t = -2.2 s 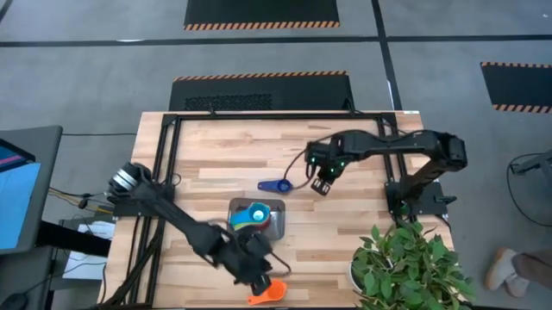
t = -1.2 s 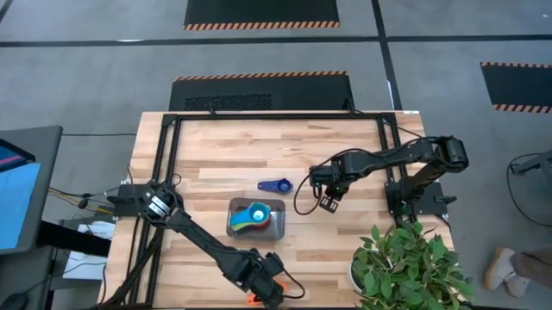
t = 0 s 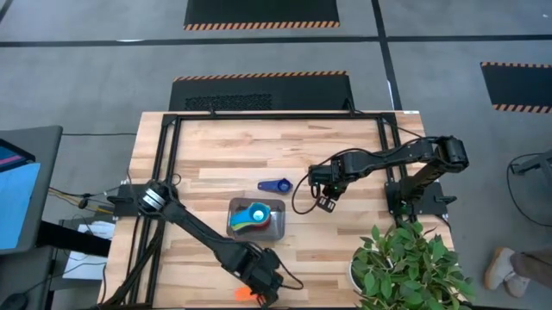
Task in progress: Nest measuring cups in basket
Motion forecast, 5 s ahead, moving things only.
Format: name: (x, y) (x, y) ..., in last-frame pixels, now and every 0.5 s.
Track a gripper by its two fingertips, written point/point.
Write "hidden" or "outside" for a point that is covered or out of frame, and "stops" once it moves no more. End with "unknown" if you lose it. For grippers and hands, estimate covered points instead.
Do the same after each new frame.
orange measuring cup: (258, 292) (236, 235) (241, 229) (246, 222) (251, 216) stops
robot's left gripper: (263, 286)/(263, 286) (242, 226)/(242, 226) (257, 205)/(257, 205) (254, 208)/(254, 208) (255, 206)/(256, 208) (238, 200)/(241, 204) (221, 191)/(223, 194) (190, 177)/(192, 179) (182, 171)/(184, 173) stops
robot's right gripper: (329, 195)/(330, 193) (320, 195)/(322, 193) (327, 186)/(329, 183) (328, 183)/(331, 181) (328, 183)/(331, 181) (325, 183)/(327, 181) (279, 169)/(281, 167) (266, 178)/(270, 176) (277, 182)/(286, 178) (282, 192)/(290, 187) (275, 194)/(283, 190)

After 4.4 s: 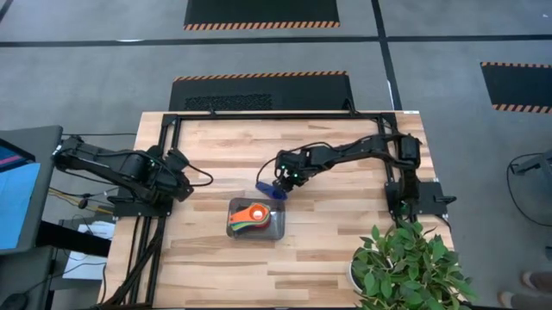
dark blue measuring cup: (272, 191) (270, 192) (269, 192) (269, 192) (269, 192) (269, 192) (264, 187) (253, 173) (248, 195) (247, 209) (248, 216)
robot's right gripper: (282, 189)/(290, 185) (276, 193)/(284, 190) (276, 199)/(283, 195) (275, 197)/(282, 193) (274, 196)/(282, 191) (272, 199)/(279, 194) (276, 197)/(278, 195) (263, 178)/(263, 178) (254, 198)/(254, 198) (256, 208)/(256, 206) (255, 210)/(255, 206)

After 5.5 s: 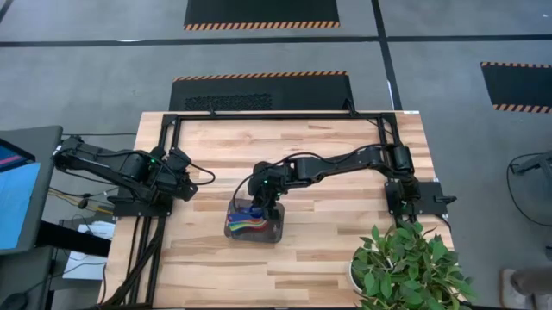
robot's left gripper: (187, 171)/(189, 173) (187, 171)/(189, 173) (187, 171)/(189, 173) (186, 174)/(189, 176) (186, 174)/(188, 176) (186, 174)/(189, 176) (186, 174)/(189, 176) (186, 174)/(189, 176) (186, 174)/(189, 176) (186, 176)/(188, 179) (212, 172)/(212, 175)
robot's right gripper: (252, 208)/(252, 204) (252, 210)/(252, 203) (243, 198)/(245, 191) (248, 200)/(249, 194) (292, 223)/(288, 214) (340, 223)/(335, 216) (355, 221)/(348, 214) (360, 216)/(354, 208) stops

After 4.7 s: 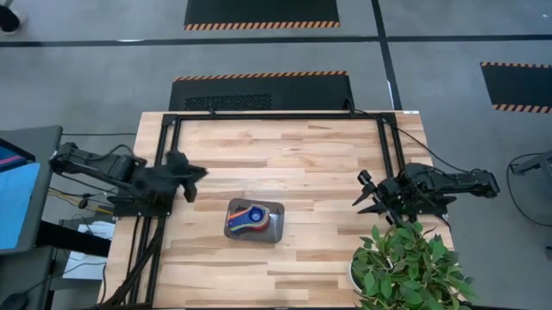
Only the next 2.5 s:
robot's left gripper: (205, 170)/(206, 172) (211, 175)/(211, 178) (215, 188)/(215, 191) stops

